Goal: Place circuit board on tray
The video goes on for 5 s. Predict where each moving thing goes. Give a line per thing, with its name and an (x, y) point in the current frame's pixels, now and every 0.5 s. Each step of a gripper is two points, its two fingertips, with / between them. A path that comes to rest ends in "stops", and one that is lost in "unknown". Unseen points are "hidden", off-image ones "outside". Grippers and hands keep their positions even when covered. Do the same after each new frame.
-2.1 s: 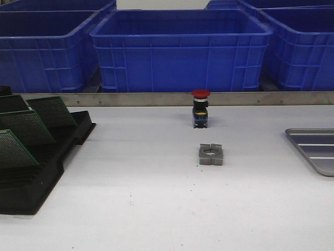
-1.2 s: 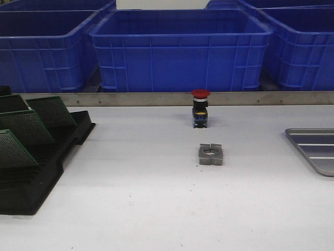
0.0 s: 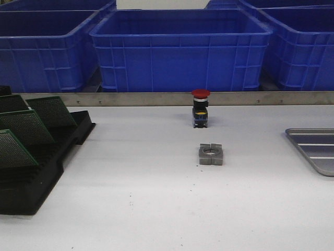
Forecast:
green perforated circuit board: hidden hidden hidden hidden (75, 90) (213, 144) (229, 130) (229, 130) (229, 130) (229, 130) (230, 136)
robot's left gripper: outside outside outside outside (78, 96)/(78, 97) (212, 155)/(213, 155) (231, 142)/(231, 142) stops
robot's right gripper: outside outside outside outside outside outside outside outside outside (282, 162)/(290, 137) (227, 173)/(231, 159)

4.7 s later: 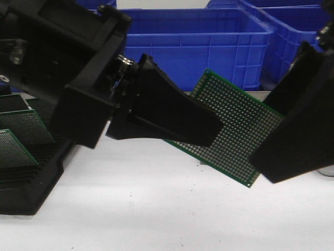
green perforated circuit board: (229, 130) (231, 140) (239, 151) (317, 90) (333, 122) (321, 146) (319, 150) stops
green perforated circuit board: (5, 150) (5, 150) (5, 150) (5, 150) (5, 150) (5, 150) (5, 150) (5, 150) (5, 150) (54, 132) (115, 109)
robot's left gripper: (231, 141)/(231, 141) (231, 146)/(232, 148) (217, 127)/(234, 150) (181, 86)/(191, 95) (181, 86)/(192, 94) (182, 86)/(192, 94) (151, 72)/(160, 85) (60, 111)/(48, 143) (30, 143)/(22, 171) (27, 150)/(26, 152) (86, 100)/(86, 100)
robot's right gripper: (244, 170)/(251, 144) (232, 172)/(232, 171) (234, 184)/(235, 184) (319, 121)/(320, 121) outside (327, 153)/outside outside outside outside outside (318, 56)/outside

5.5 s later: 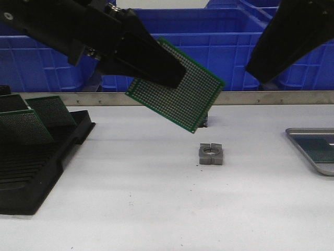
green perforated circuit board: (176, 86) (186, 85) (197, 84) (259, 106) (317, 112) (333, 149) (332, 154) (331, 156) stops
robot's left gripper: (197, 84)/(197, 84) (216, 75)/(216, 75) (214, 76)/(220, 78) (211, 72)/(228, 78) (211, 71)/(229, 78) (212, 71)/(229, 77) (198, 67)/(207, 70) (128, 38)/(128, 38) outside outside outside
robot's right gripper: (243, 79)/(253, 73) (200, 114)/(208, 109) (203, 115)/(203, 115) (265, 148)/(265, 148) outside outside outside outside outside outside outside

